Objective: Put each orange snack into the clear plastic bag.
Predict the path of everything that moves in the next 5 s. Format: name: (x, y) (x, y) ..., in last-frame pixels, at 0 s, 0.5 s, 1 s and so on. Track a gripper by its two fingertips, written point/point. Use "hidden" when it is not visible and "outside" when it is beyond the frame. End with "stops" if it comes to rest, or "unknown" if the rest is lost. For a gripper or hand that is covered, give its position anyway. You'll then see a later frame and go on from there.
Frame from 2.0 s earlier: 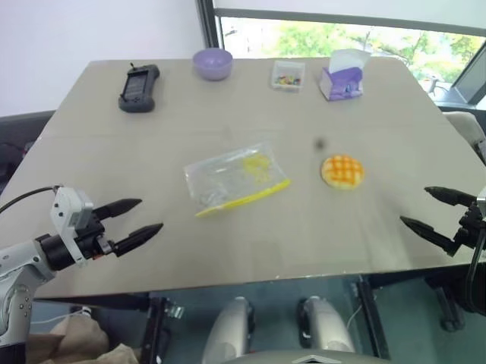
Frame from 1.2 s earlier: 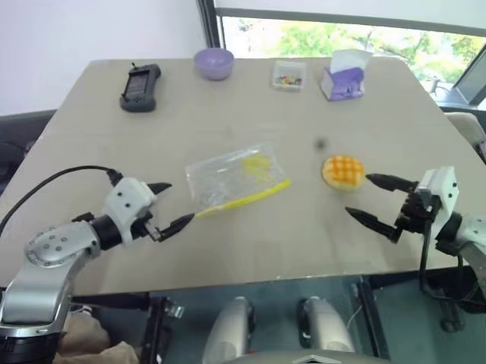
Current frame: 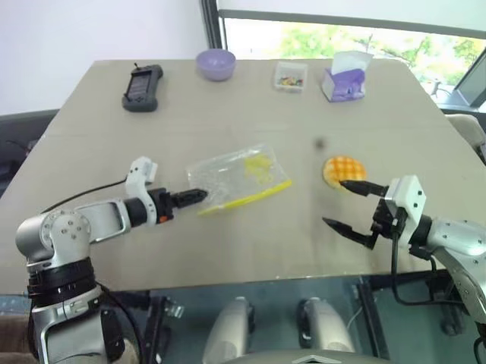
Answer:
clear plastic zip bag with yellow seal: (238, 178) (254, 175) (265, 174) (273, 173) (278, 171) (280, 171) (278, 170) (263, 150) (255, 143) (257, 143) (259, 140)
left gripper: (204, 196)/(208, 193) (211, 190)/(228, 176) (224, 187)/(232, 177) (233, 185)/(244, 170) (242, 183)/(254, 168) (252, 180)/(266, 166) (268, 173)/(271, 171) (257, 146)/(260, 145) (251, 140)/(252, 139) (241, 141)/(244, 141) (233, 142)/(236, 143)
right gripper: (339, 182)/(322, 218) (342, 183)/(323, 217) (351, 193)/(329, 226) (355, 190)/(332, 224) (357, 189)/(334, 222) (357, 187)/(334, 220) (356, 186)/(333, 219) (314, 168)/(301, 199) (288, 140)/(276, 171) (289, 134)/(281, 153) (288, 131)/(285, 139)

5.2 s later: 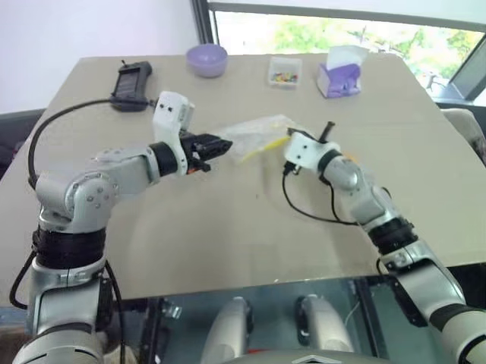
clear plastic zip bag with yellow seal: (260, 138) (265, 131) (267, 130) (269, 133) (270, 136) (270, 135) (269, 132) (268, 132) (269, 136) (271, 139) (272, 139)
left gripper: (229, 142)/(233, 143) (245, 143)/(256, 156) (250, 138)/(261, 150) (252, 135)/(263, 147) (256, 135)/(265, 144) (259, 140)/(263, 144) (251, 134)/(253, 136) (251, 133)/(253, 136) (254, 136)/(256, 139) (258, 140)/(260, 143) (259, 142)/(262, 144)
right gripper: (288, 130)/(287, 133) (287, 130)/(285, 133) (287, 130)/(285, 132) (288, 132)/(287, 134) (288, 135)/(286, 137) (288, 136)/(286, 139) (299, 132)/(291, 145) (289, 130)/(282, 139) (279, 130)/(274, 133) (277, 132)/(274, 135) (281, 131)/(274, 139)

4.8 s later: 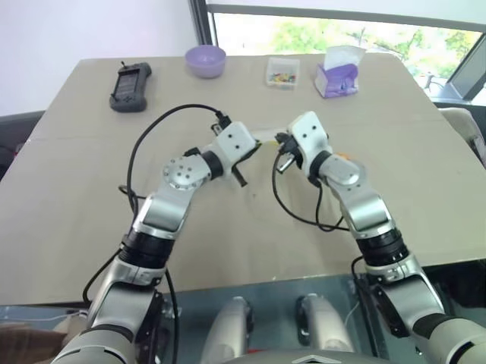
clear plastic zip bag with yellow seal: (273, 140) (272, 139) (271, 139) (272, 141) (273, 142) (273, 143) (271, 146) (269, 149) (268, 145) (270, 139) (270, 134)
left gripper: (260, 142)/(262, 144) (259, 141)/(261, 144) (258, 142)/(260, 145) (259, 144)/(261, 146) (259, 145)/(261, 148) (260, 148)/(261, 151) (263, 157)/(265, 160) (246, 150)/(248, 152) (246, 144)/(248, 146) (249, 141)/(251, 144) (258, 152)/(260, 154)
right gripper: (279, 134)/(275, 137) (284, 127)/(273, 142) (285, 125)/(272, 144) (285, 125)/(272, 144) (286, 125)/(274, 144) (287, 127)/(275, 147) (283, 148)/(277, 153) (310, 150)/(307, 154) (306, 141)/(303, 145) (299, 138)/(296, 142) (286, 139)/(282, 143)

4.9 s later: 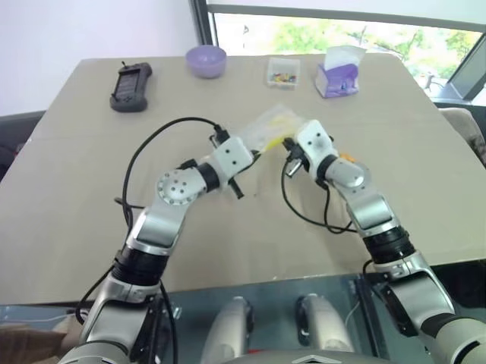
clear plastic zip bag with yellow seal: (270, 132) (271, 142) (272, 145) (273, 148) (274, 150) (275, 149) (274, 150) (271, 150) (265, 144) (264, 138) (260, 136)
left gripper: (258, 152)/(260, 154) (257, 152)/(259, 155) (256, 155)/(258, 158) (256, 157)/(258, 160) (255, 159)/(257, 162) (256, 160)/(258, 162) (261, 160)/(264, 162) (262, 159)/(264, 161) (251, 150)/(253, 152) (246, 143)/(248, 146) (238, 140)/(241, 143)
right gripper: (285, 138)/(282, 142) (289, 144)/(286, 149) (296, 154)/(293, 158) (303, 163)/(301, 167) (308, 168)/(306, 171) (304, 156)/(301, 160) (292, 155)/(290, 158) (293, 146)/(284, 163) (302, 132)/(287, 162) (338, 155)/(316, 171) (345, 158)/(335, 170)

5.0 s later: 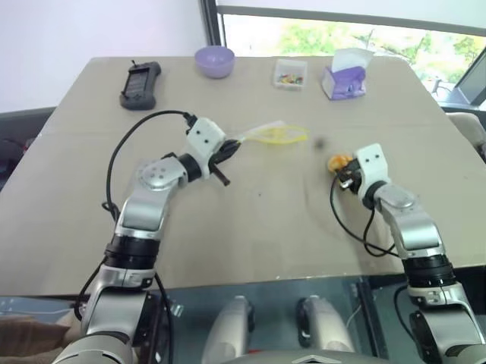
clear plastic zip bag with yellow seal: (260, 136) (268, 142) (276, 147) (279, 153) (276, 155) (274, 154) (272, 152) (270, 150) (275, 141) (290, 119) (290, 155)
round orange waffle-patterned bun: (345, 168) (325, 161) (305, 154) (295, 155) (295, 155) (293, 160) (290, 160) (289, 157) (294, 147) (307, 122) (307, 160)
left gripper: (238, 140)/(241, 143) (251, 148)/(254, 151) (263, 155)/(266, 158) (273, 162)/(275, 166) (265, 163)/(266, 166) (260, 156)/(262, 159) (254, 143)/(257, 145) (253, 138)/(256, 141) (254, 129)/(257, 131) (256, 107)/(259, 110) (261, 158)/(263, 161)
right gripper: (345, 158)/(335, 170) (327, 154)/(316, 164) (308, 149)/(298, 159) (300, 152)/(290, 158) (303, 146)/(284, 160) (309, 140)/(287, 164) (316, 140)/(296, 169) (315, 149)/(300, 177) (319, 140)/(312, 159) (334, 104)/(331, 111) (330, 164)/(327, 174)

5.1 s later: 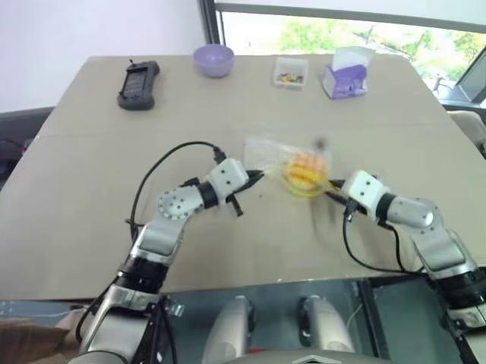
clear plastic zip bag with yellow seal: (289, 165) (287, 164) (287, 163) (286, 163) (284, 163) (278, 162) (274, 162) (279, 153) (289, 139) (289, 154) (291, 172)
round orange waffle-patterned bun: (307, 171) (303, 172) (302, 172) (301, 172) (299, 171) (293, 169) (291, 162) (295, 152) (301, 138) (306, 153) (310, 171)
left gripper: (263, 171)/(264, 174) (264, 165)/(267, 168) (267, 164)/(269, 167) (265, 164)/(268, 167) (264, 164)/(266, 168) (263, 165)/(264, 169) (257, 165)/(259, 169) (256, 156)/(258, 159) (256, 140)/(258, 143) (259, 165)/(260, 168) (230, 177)/(246, 209)
right gripper: (328, 180)/(325, 192) (279, 151)/(274, 178) (269, 157)/(267, 176) (268, 160)/(267, 172) (267, 163)/(267, 168) (275, 164)/(275, 168) (302, 167)/(302, 171) (317, 158)/(317, 162) (329, 143)/(329, 147) (336, 162)/(335, 166) (355, 178)/(338, 206)

